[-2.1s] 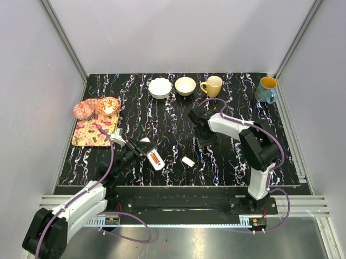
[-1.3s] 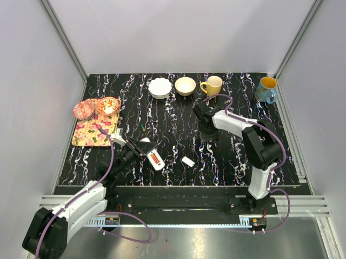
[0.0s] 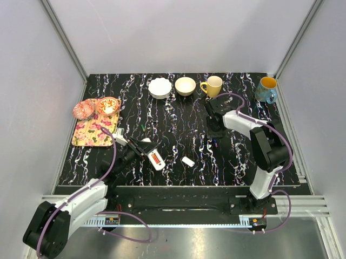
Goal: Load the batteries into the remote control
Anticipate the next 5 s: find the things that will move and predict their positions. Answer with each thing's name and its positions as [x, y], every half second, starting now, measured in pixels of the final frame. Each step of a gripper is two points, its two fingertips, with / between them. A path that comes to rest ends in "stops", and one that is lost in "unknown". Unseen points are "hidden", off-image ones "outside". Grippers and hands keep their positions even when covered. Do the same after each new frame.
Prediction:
white remote control: [153, 154] [153, 154] [154, 154] [155, 151] [164, 144] [171, 142] stops
blue and purple battery: [215, 143] [215, 143] [213, 143] [206, 136] [183, 144] [179, 140] [177, 141] [176, 143] stops
left gripper: [158, 143]/[146, 154] [159, 143]/[147, 154] [160, 143]/[147, 154] [162, 141]/[149, 151] [171, 133]/[158, 144] [176, 132]/[164, 142] [177, 131]/[165, 142] stops
right gripper: [210, 140]/[222, 139] [211, 140]/[220, 139] [211, 141]/[216, 140] [204, 134]/[208, 136] [182, 142]/[185, 146] [178, 138]/[181, 142] [176, 139]/[179, 143] [175, 141]/[178, 145] [175, 142]/[178, 147] stops

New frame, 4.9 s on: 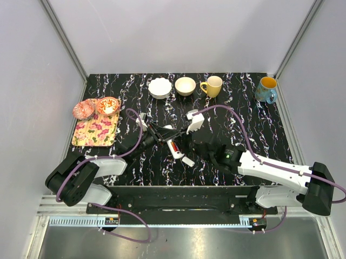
right gripper: [176, 143]/[180, 148] [176, 143]/[179, 149] [175, 143]/[179, 150] [177, 141]/[181, 151] [179, 140]/[184, 150] [175, 139]/[183, 144] [172, 139]/[181, 143] stops

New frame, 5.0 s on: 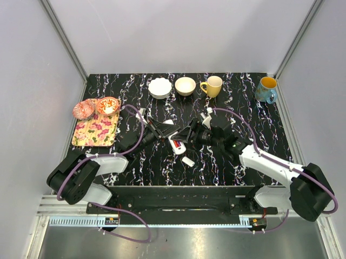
white remote control: [175, 137] [175, 137] [172, 135] [158, 142] [154, 149] [155, 151] [156, 151] [157, 150] [162, 147] [167, 145] [171, 145]
blue and purple battery: [178, 142] [178, 142] [175, 139] [161, 146] [158, 153] [159, 155] [159, 155] [160, 155] [165, 151] [170, 149] [175, 149]
white battery cover: [188, 161] [188, 161] [188, 161] [188, 161] [188, 161] [188, 161] [188, 161] [187, 159] [186, 149] [182, 146] [178, 149]
left gripper: [180, 126]/[167, 138] [180, 126]/[167, 137] [178, 125]/[164, 135] [163, 132]/[151, 142] [161, 139]/[147, 149] [162, 140]/[148, 151] [162, 141]/[149, 151] [163, 140]/[150, 150] [168, 137]/[155, 147] [172, 135]/[160, 145] [175, 135]/[164, 146]
right gripper: [171, 138]/[180, 141] [171, 138]/[180, 141] [178, 138]/[184, 142] [187, 154]/[195, 161] [182, 157]/[191, 163] [182, 159]/[191, 165] [183, 160]/[190, 166] [184, 157]/[190, 163] [185, 147]/[189, 155] [183, 142]/[186, 152] [177, 144]/[182, 155]

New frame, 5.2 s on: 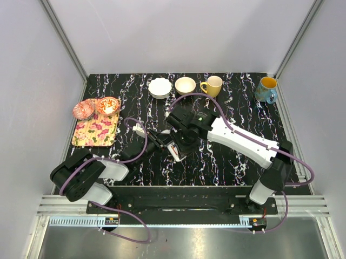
left gripper: [176, 135]/[165, 147] [176, 136]/[166, 147] [176, 136]/[166, 147] [176, 136]/[166, 147] [176, 136]/[166, 147] [176, 136]/[166, 147] [177, 136]/[166, 148] [177, 137]/[166, 148] [178, 137]/[167, 148] [181, 139]/[169, 148] [183, 141]/[170, 148]
right gripper: [175, 146]/[181, 156] [174, 145]/[180, 155] [174, 145]/[179, 154] [173, 145]/[179, 154] [173, 145]/[178, 154] [173, 145]/[178, 154] [172, 148]/[178, 152] [172, 151]/[178, 150] [173, 151]/[179, 148] [176, 153]/[183, 153] [177, 154]/[184, 157]

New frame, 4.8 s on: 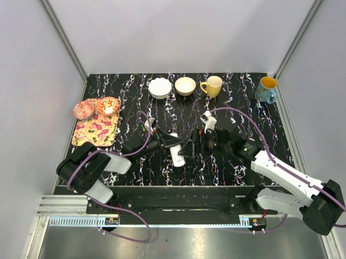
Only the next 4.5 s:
white remote control: [176, 150] [176, 149] [176, 149] [176, 149] [177, 148] [186, 143] [216, 124] [223, 123] [226, 127] [225, 130]
left gripper: [183, 141]/[170, 148] [183, 140]/[170, 148] [183, 139]/[169, 146] [183, 140]/[169, 147] [183, 138]/[170, 145] [179, 133]/[168, 141] [158, 126]/[147, 139] [155, 135]/[146, 147] [157, 139]/[147, 150] [159, 141]/[148, 151]
right gripper: [178, 154]/[185, 156] [174, 155]/[182, 157] [173, 156]/[181, 156] [172, 156]/[180, 155] [172, 155]/[181, 154] [182, 151]/[190, 150] [212, 132]/[221, 132] [218, 130]/[228, 129] [219, 134]/[230, 131] [217, 137]/[228, 132]

